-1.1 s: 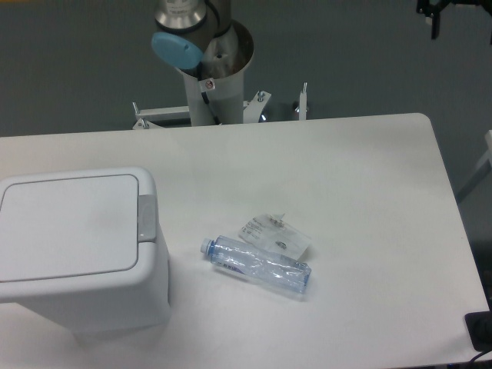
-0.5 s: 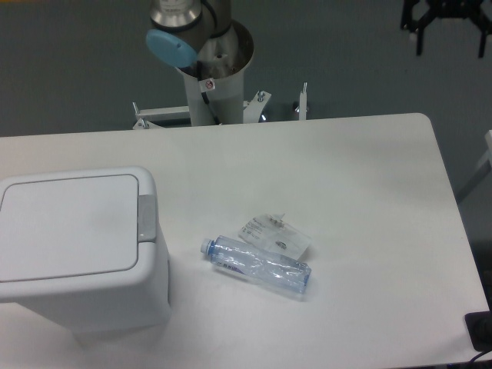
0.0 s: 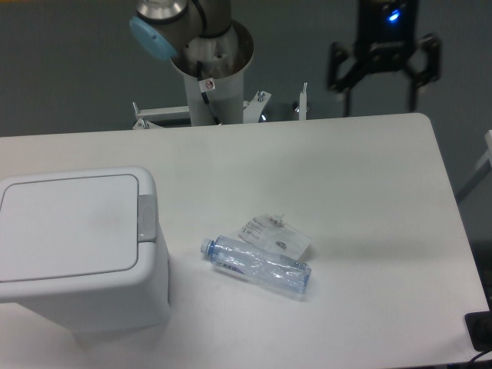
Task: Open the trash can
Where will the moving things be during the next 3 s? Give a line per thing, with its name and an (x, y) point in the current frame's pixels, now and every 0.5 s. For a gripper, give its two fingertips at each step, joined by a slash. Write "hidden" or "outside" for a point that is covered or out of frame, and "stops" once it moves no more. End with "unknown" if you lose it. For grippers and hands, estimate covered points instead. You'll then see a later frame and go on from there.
white trash can lid: (68, 227) (68, 227) (68, 227) (68, 227) (68, 227) (63, 226) (16, 214)
gripper: (418, 103)/(358, 108) (273, 185)/(218, 178) (232, 230)/(176, 225) (213, 233)/(159, 228) (204, 232)/(149, 227) stops

